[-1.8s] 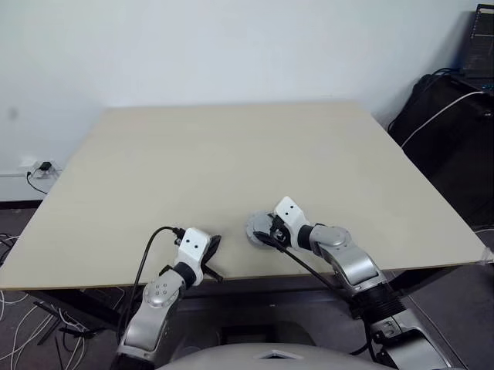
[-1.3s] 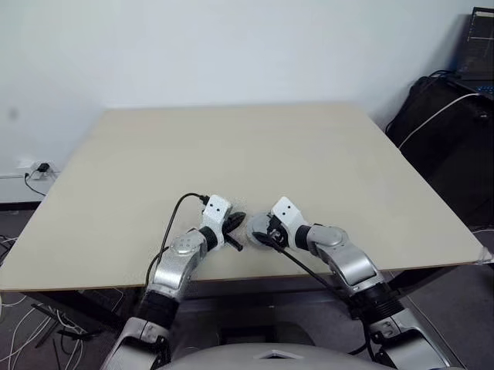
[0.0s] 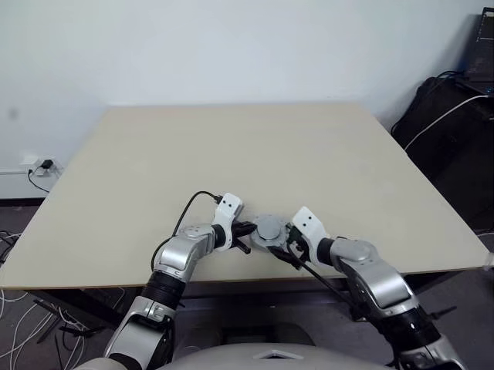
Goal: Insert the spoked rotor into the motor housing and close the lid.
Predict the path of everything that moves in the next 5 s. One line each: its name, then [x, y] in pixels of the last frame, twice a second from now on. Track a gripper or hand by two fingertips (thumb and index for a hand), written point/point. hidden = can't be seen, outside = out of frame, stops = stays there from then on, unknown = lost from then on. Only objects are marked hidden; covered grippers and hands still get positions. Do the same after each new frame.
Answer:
grey motor housing with lid: [269, 233] [269, 233] [269, 233] [269, 233] [272, 230] [275, 225] [277, 220] [279, 215] [280, 212] [281, 210] [283, 209]
spoked rotor: hidden hidden hidden hidden hidden hidden hidden [282, 214] [275, 213] stops
right gripper: [266, 247]/[286, 224] [279, 229]/[302, 217] [279, 228]/[302, 218] [279, 234]/[301, 224] stops
human hand: outside [370, 197]/[364, 188] [313, 220]/[292, 205] [286, 235]/[254, 216] [285, 236]/[258, 213] [289, 235]/[258, 213] [293, 232]/[257, 215] [295, 218]/[271, 208] [295, 209]/[279, 206] [322, 202]/[305, 189] outside

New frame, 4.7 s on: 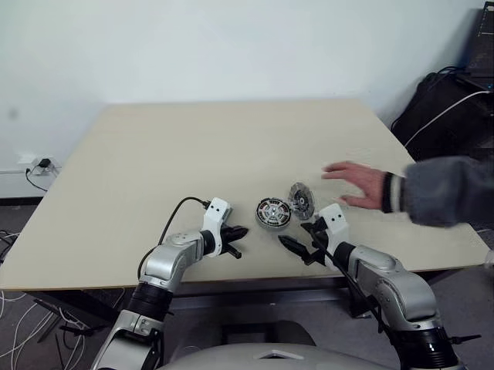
grey motor housing with lid: [283, 209] [283, 209] [283, 209] [283, 209] [275, 210] [272, 211] stops
right gripper: [278, 236]/[300, 224] [280, 237]/[303, 225] [313, 244]/[333, 226] [321, 210]/[345, 200] [295, 203]/[307, 193] [282, 200]/[293, 193] [274, 207]/[285, 199] [266, 214]/[278, 204] [261, 216]/[275, 203] [259, 216]/[273, 202] [256, 203]/[263, 195]

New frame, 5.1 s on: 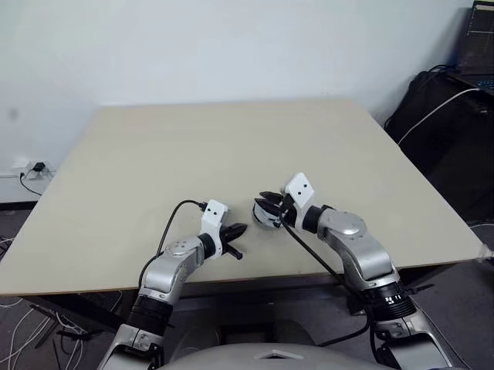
left gripper: [245, 224]/[247, 225] [244, 223]/[247, 225] [242, 225]/[245, 227] [242, 225]/[245, 226] [242, 225]/[245, 226] [242, 226]/[245, 227] [242, 226]/[245, 228] [242, 226]/[245, 228] [242, 225]/[245, 227] [249, 208]/[252, 210] [253, 201]/[257, 203]
right gripper: [255, 199]/[259, 193] [263, 215]/[279, 192] [263, 218]/[279, 198] [262, 217]/[277, 201] [260, 215]/[275, 201] [259, 213]/[275, 200] [257, 212]/[274, 200] [257, 211]/[273, 198] stops

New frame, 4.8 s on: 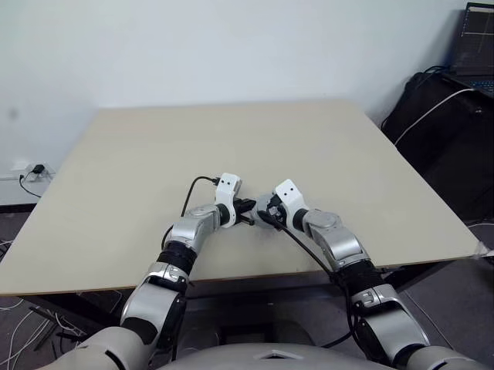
grey motor housing with lid: [267, 212] [268, 212] [270, 212] [272, 212] [272, 212] [270, 213] [266, 214] [264, 214] [261, 214] [257, 213] [254, 205]
left gripper: [253, 200]/[256, 202] [254, 204]/[257, 206] [256, 205]/[259, 207] [257, 206]/[260, 208] [258, 206]/[261, 209] [257, 207]/[260, 209] [253, 206]/[256, 208] [250, 205]/[253, 208] [246, 206]/[249, 208] [244, 192]/[247, 194] [223, 206]/[224, 206]
right gripper: [257, 211]/[272, 196] [257, 211]/[273, 196] [265, 214]/[283, 199] [274, 217]/[296, 203] [270, 210]/[286, 209] [269, 205]/[277, 213] [266, 209]/[272, 220] [264, 212]/[270, 224] [263, 215]/[269, 225] [260, 217]/[265, 226] [258, 210]/[262, 220]

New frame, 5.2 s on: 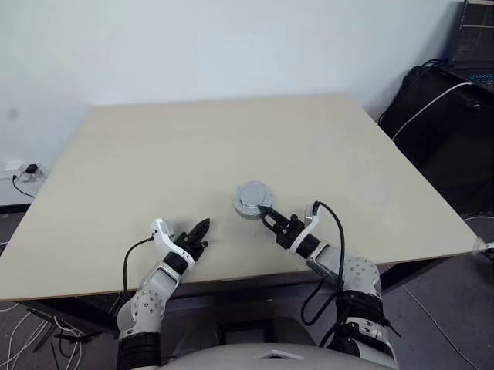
grey motor housing with lid: [253, 200] [244, 206] [232, 224] [228, 232] [225, 233] [212, 216] [206, 187] [211, 181] [208, 191] [208, 195] [208, 197]
left gripper: [208, 220]/[209, 218] [219, 227]/[221, 217] [223, 237]/[225, 215] [225, 240]/[228, 219] [223, 240]/[226, 222] [212, 220]/[215, 204] [206, 192]/[207, 178] [210, 185]/[212, 170] [210, 195]/[211, 174] [179, 208]/[197, 196] [154, 218]/[186, 214]
right gripper: [258, 206]/[262, 217] [250, 212]/[255, 222] [239, 230]/[245, 239] [236, 237]/[242, 245] [236, 234]/[244, 243] [246, 231]/[267, 221] [256, 226]/[281, 209] [255, 228]/[281, 212] [257, 230]/[283, 215] [270, 224]/[299, 215] [283, 220]/[315, 216]

